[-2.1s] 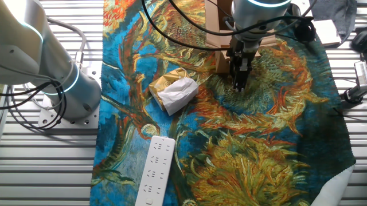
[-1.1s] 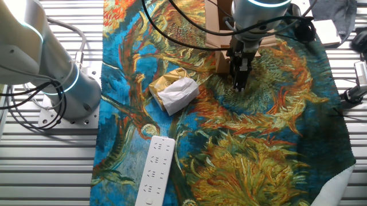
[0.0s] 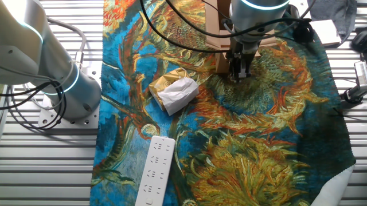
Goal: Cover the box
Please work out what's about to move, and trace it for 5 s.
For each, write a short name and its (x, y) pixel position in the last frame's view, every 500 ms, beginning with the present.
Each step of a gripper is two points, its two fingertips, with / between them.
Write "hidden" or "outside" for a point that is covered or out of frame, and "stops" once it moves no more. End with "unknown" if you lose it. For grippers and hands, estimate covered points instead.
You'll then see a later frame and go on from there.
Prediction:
gripper: (233, 69)/(234, 82) (233, 76)/(233, 76) (233, 76)/(233, 76) (233, 76)/(233, 76) (233, 76)/(233, 76) (234, 82)/(234, 82) (246, 91)/(246, 91) (250, 84)/(250, 84) (250, 69)/(250, 69) (247, 60)/(247, 60) (248, 59)/(248, 59)

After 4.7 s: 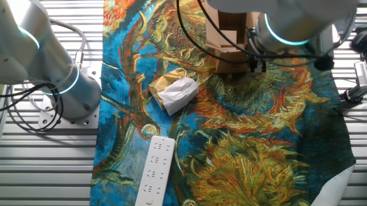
gripper: (248, 59)/(248, 59) (248, 58)/(248, 58) (248, 59)/(248, 59) (248, 59)/(248, 59) (248, 60)/(248, 60) (248, 57)/(248, 57) (249, 44)/(249, 44) (250, 41)/(250, 41) (246, 45)/(246, 45) (246, 45)/(246, 45) (246, 36)/(246, 36)

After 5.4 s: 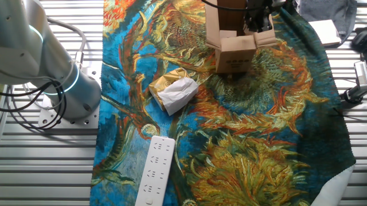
gripper: (246, 32)/(246, 32) (245, 32)/(245, 32) (245, 32)/(245, 32) (245, 32)/(245, 32) (245, 32)/(245, 32) (245, 32)/(245, 32) (245, 32)/(245, 32) (245, 31)/(245, 31) (245, 15)/(245, 15) outside outside

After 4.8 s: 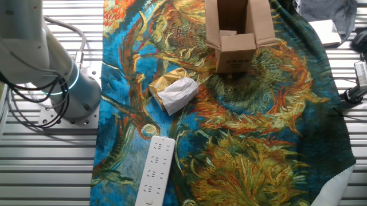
gripper: outside outside outside outside outside outside outside outside outside outside (239, 1)/(239, 1)

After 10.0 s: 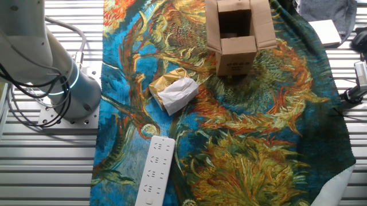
gripper: (240, 0)/(240, 0) (238, 1)/(238, 1) (213, 4)/(213, 4) (192, 2)/(192, 2) (199, 8)/(199, 8) (213, 6)/(213, 6) (222, 4)/(222, 4) (226, 9)/(226, 9) stops

